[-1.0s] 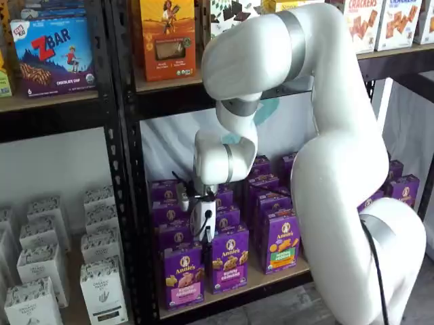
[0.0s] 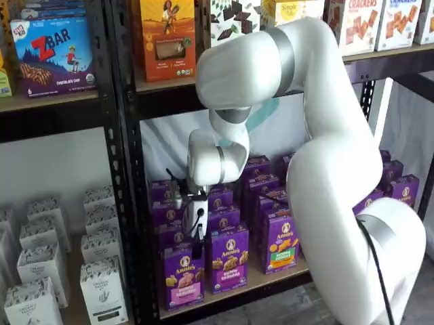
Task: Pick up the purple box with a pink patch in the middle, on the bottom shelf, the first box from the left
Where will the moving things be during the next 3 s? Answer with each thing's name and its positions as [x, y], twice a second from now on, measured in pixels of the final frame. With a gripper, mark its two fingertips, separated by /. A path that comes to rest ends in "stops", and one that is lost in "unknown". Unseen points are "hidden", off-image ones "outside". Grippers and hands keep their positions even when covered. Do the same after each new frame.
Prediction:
white gripper with black fingers: [197, 259]/[194, 246] [193, 259]/[191, 248] [192, 266]/[189, 254] [191, 268]/[189, 256] [191, 269]/[189, 258] stops

